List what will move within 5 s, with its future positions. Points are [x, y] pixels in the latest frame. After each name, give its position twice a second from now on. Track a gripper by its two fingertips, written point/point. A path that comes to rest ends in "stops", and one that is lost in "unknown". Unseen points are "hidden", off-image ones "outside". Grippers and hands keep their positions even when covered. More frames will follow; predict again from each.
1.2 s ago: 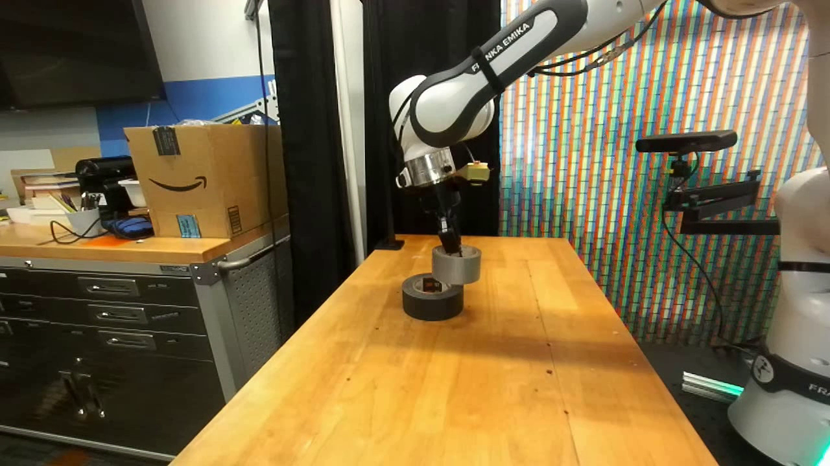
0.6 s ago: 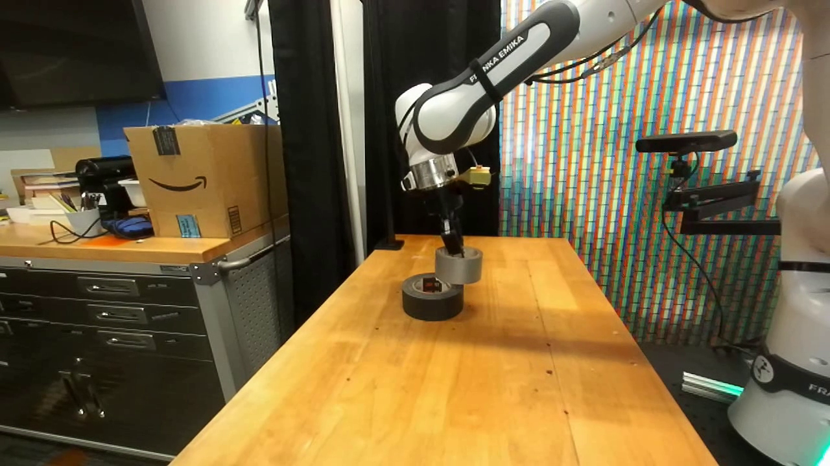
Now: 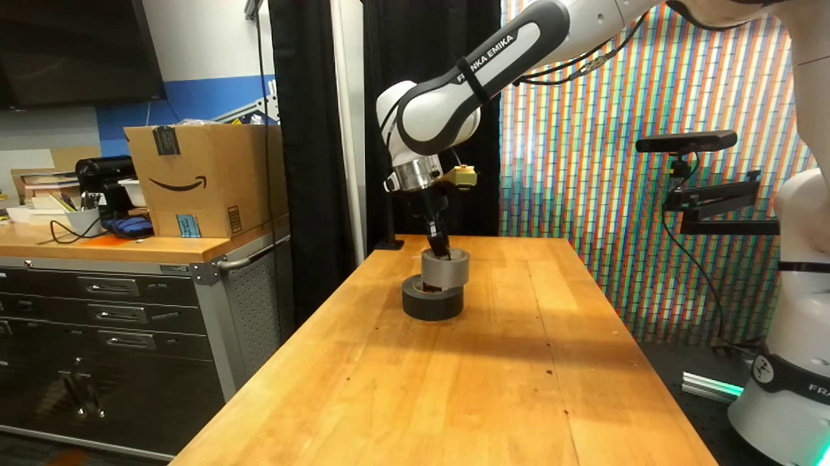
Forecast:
grey duct tape roll: [445, 268] [436, 265] [428, 261] [426, 259] [425, 261] [425, 272] [438, 277] stops
gripper: [449, 267]/[449, 270] [434, 261]/[434, 263] [429, 260]/[428, 262] [433, 258]/[432, 260] [432, 261]/[431, 263] [431, 271]/[430, 273] [449, 275]/[448, 278] stops

